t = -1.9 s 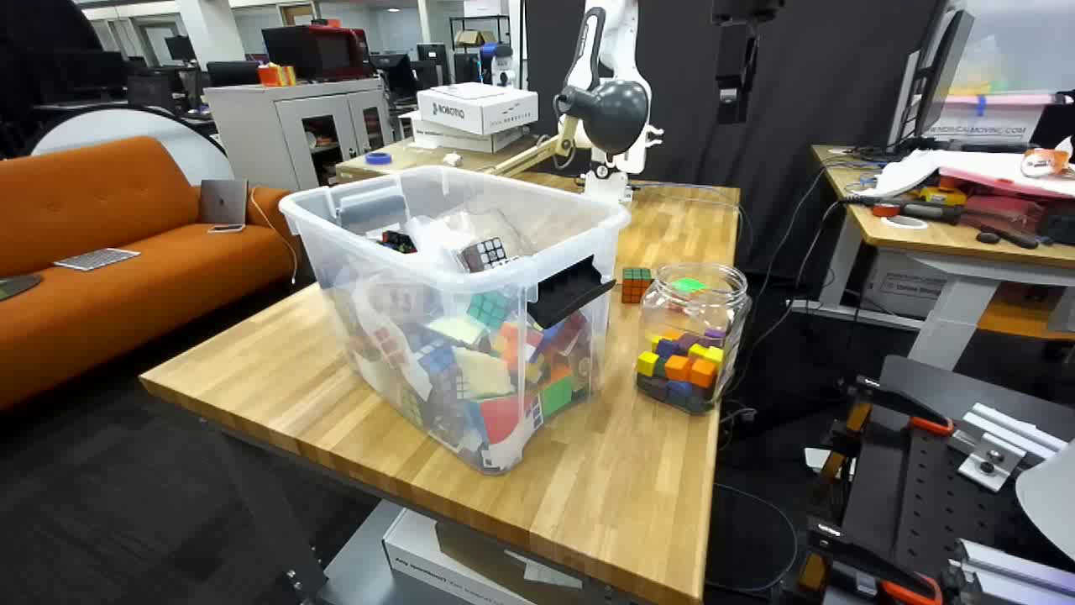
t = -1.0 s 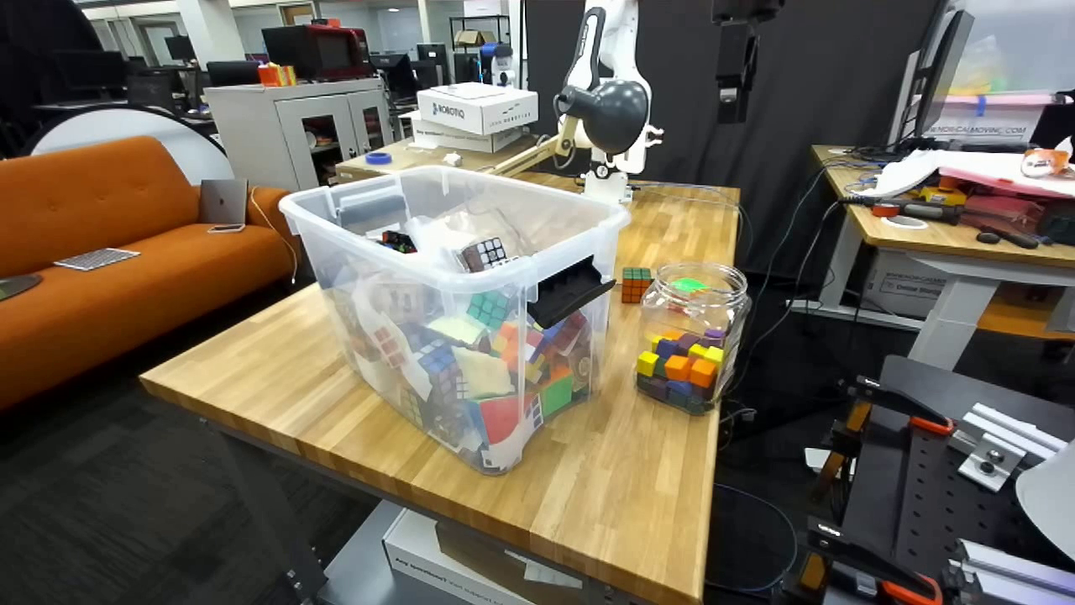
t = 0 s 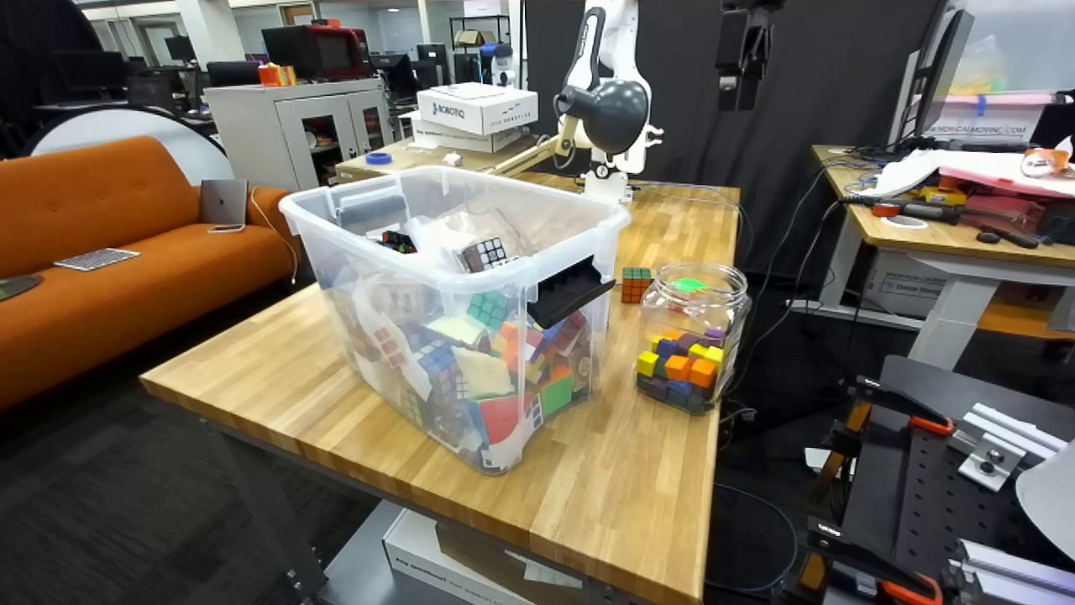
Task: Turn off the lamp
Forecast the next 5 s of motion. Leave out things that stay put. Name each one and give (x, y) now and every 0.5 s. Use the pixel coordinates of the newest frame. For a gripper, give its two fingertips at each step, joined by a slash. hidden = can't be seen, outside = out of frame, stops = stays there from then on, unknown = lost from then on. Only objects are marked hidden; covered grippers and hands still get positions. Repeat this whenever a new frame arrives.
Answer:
gripper: (745, 108)/(729, 110) (744, 109)/(724, 112) (735, 118)/(713, 120) (704, 161)/(677, 165) (690, 169)/(659, 175) (689, 170)/(657, 175) (683, 188)/(647, 193) (683, 204)/(645, 210) (682, 203)/(643, 209) (683, 212)/(643, 216) (673, 227)/(634, 231)

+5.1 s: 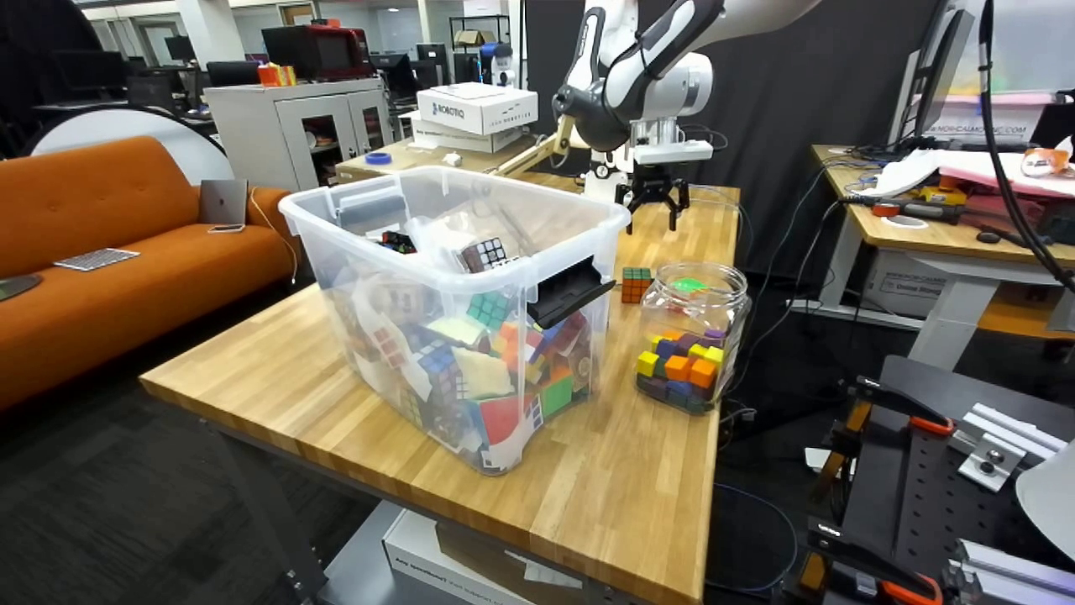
gripper: (671, 229)/(632, 234) (671, 231)/(631, 236) (670, 232)/(631, 236) (667, 234)/(628, 238) (665, 243)/(626, 246) (648, 249)/(628, 250) (639, 253)/(638, 253) (642, 261)/(641, 261) (643, 266)/(642, 266) (640, 276)/(639, 276) (640, 277)/(640, 277)

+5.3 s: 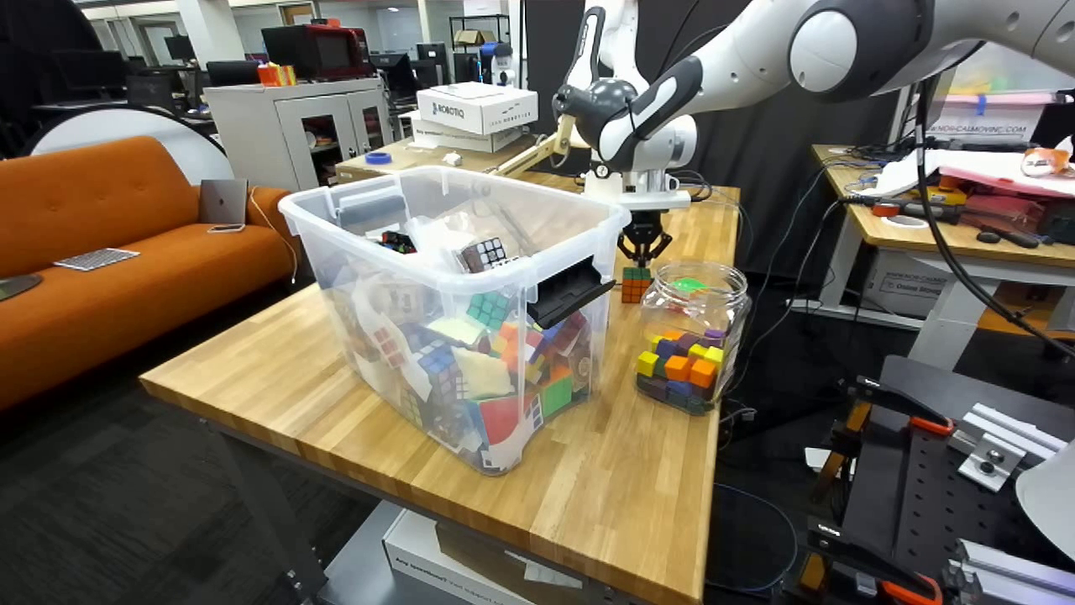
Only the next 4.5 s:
gripper: (642, 276)/(641, 276) (643, 276)/(642, 276) (643, 277)/(643, 277) (644, 280)/(644, 280) (645, 280)/(644, 280) (656, 284)/(656, 284) (673, 298)/(673, 298) (671, 266)/(671, 266) (667, 224)/(667, 224) (681, 212)/(680, 212)

